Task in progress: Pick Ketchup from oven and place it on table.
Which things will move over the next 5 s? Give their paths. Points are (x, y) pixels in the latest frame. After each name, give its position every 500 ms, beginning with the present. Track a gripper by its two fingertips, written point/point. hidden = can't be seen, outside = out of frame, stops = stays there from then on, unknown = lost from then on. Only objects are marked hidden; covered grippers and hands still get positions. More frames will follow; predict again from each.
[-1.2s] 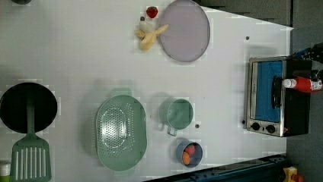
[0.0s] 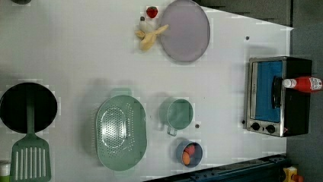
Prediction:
red ketchup bottle: (304, 84) (304, 84) (304, 84) (304, 83) (306, 84) (312, 84) (321, 83) (315, 81) (283, 83) (242, 94) (218, 98)
black robot gripper: outside outside outside outside (309, 75)/(311, 96) (311, 77)/(311, 95) outside outside (275, 71)/(292, 90) (235, 84)/(250, 99) (212, 89)/(224, 103)

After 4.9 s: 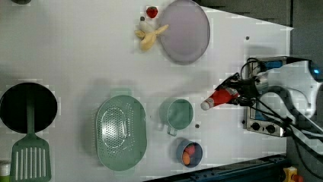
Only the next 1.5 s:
red ketchup bottle: (221, 98) (208, 99) stops
black robot gripper: (215, 89)/(227, 103) (206, 89)/(218, 105) (232, 72)/(243, 91) (313, 44)/(317, 72)

